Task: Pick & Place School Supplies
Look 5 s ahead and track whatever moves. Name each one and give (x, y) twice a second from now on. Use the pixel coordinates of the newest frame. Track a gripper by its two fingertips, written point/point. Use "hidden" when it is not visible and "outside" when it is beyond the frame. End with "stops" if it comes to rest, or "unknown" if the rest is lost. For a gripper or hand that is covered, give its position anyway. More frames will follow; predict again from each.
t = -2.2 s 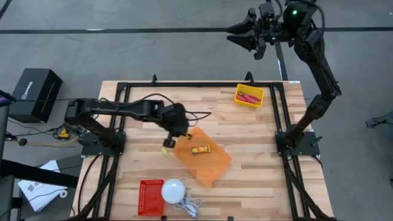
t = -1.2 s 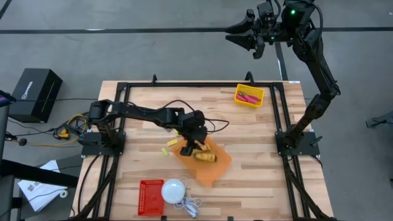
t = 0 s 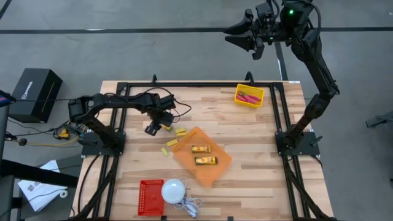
yellow glue stick with silver end: (165, 125) (165, 125) (166, 124) hidden hidden hidden (195, 153) stops
robot's left gripper: (165, 122)/(162, 127) (166, 122)/(163, 127) (167, 125)/(165, 128) (172, 116)/(172, 117) (190, 124)/(189, 126) (197, 154)/(196, 156) (198, 140)/(197, 147) (189, 109)/(190, 114) (184, 105)/(184, 109) (181, 102)/(182, 107) (170, 101)/(172, 105)
robot's right gripper: (225, 38)/(224, 32) (225, 38)/(224, 32) (225, 40)/(223, 34) (225, 36)/(224, 29) (226, 33)/(225, 26) (226, 34)/(224, 28) (225, 35)/(224, 29) (223, 42)/(221, 35) (215, 67)/(214, 61) (209, 93)/(209, 88) (219, 106)/(219, 105)

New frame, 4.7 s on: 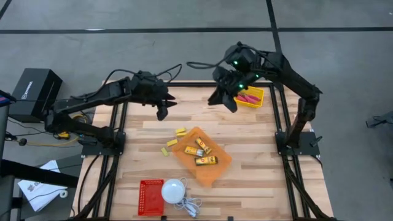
yellow eraser: (181, 134) (181, 134) (181, 134) (181, 134) (181, 134) (181, 134) (172, 142) (163, 150) (154, 158) (157, 185) (156, 192)
robot's left gripper: (175, 98)/(176, 102) (172, 113)/(173, 117) (173, 122)/(173, 124) (175, 131)/(174, 138) (179, 132)/(179, 139) (182, 132)/(182, 139) (182, 136)/(182, 137) (178, 128)/(178, 129) (153, 158)/(153, 159) (155, 190)/(155, 192) (158, 193)/(158, 194)
robot's right gripper: (209, 105)/(209, 102) (225, 103)/(225, 103) (238, 91)/(239, 90) (240, 94)/(244, 89) (240, 93)/(245, 87) (240, 92)/(245, 87) (241, 90)/(245, 85) (239, 87)/(243, 82) (238, 85)/(241, 79) stops

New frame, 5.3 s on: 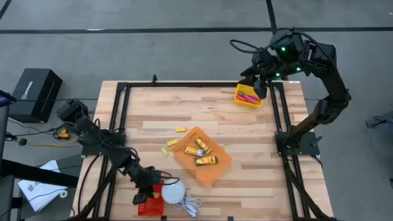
yellow eraser: (154, 195) (150, 194) (149, 199) stops
yellow eraser: (172, 142) (172, 142) (172, 142) (172, 142) (172, 142) (172, 142) (173, 141) (173, 137) (167, 133) (166, 156) (166, 156)
robot's left gripper: (153, 196)/(153, 197) (149, 195)/(148, 197) (147, 193)/(146, 200) (162, 156)/(162, 162) (166, 129)/(169, 133) (170, 139)/(172, 146) (169, 140)/(171, 146) (175, 139)/(176, 140) (168, 132)/(169, 134) (154, 164)/(154, 164) (159, 157)/(159, 160)
robot's right gripper: (239, 82)/(240, 75) (239, 80)/(241, 74) (238, 80)/(240, 73) (237, 73)/(239, 66) (236, 68)/(238, 62) stops

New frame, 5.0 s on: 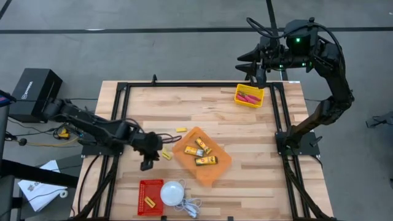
yellow eraser: (166, 156) (166, 156) (166, 156) (165, 157) (170, 160) (174, 164) (178, 166) stops
robot's left gripper: (159, 157)/(159, 160) (162, 152)/(159, 161) (164, 149)/(162, 157) (165, 149)/(163, 157) (165, 150)/(163, 157) (166, 151)/(164, 156) (169, 153)/(169, 153) (170, 144)/(170, 148) (177, 128)/(177, 129) (180, 129)/(180, 129) (181, 126)/(181, 126)

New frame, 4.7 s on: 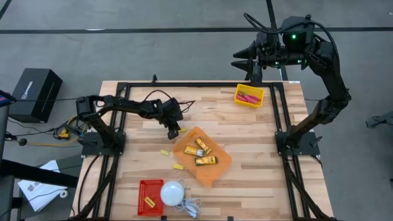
robot's left gripper: (181, 129)/(181, 129) (180, 124)/(180, 124) (181, 128)/(181, 128) (180, 127)/(180, 127) (179, 123)/(179, 123) (183, 119)/(183, 119) (182, 122)/(182, 122) (178, 124)/(178, 124) (176, 125)/(176, 125) (183, 126)/(183, 126) (183, 130)/(183, 130)

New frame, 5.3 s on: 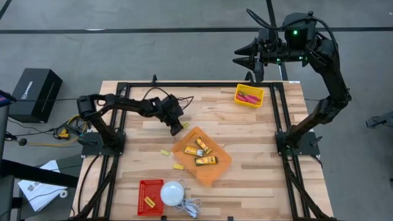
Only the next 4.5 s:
robot's left gripper: (183, 128)/(183, 128) (182, 122)/(182, 122) (182, 123)/(182, 123) (182, 123)/(182, 123) (184, 127)/(184, 127) (182, 122)/(182, 122) (179, 124)/(179, 124) (177, 120)/(177, 120) (179, 112)/(180, 113) (175, 116)/(178, 121)

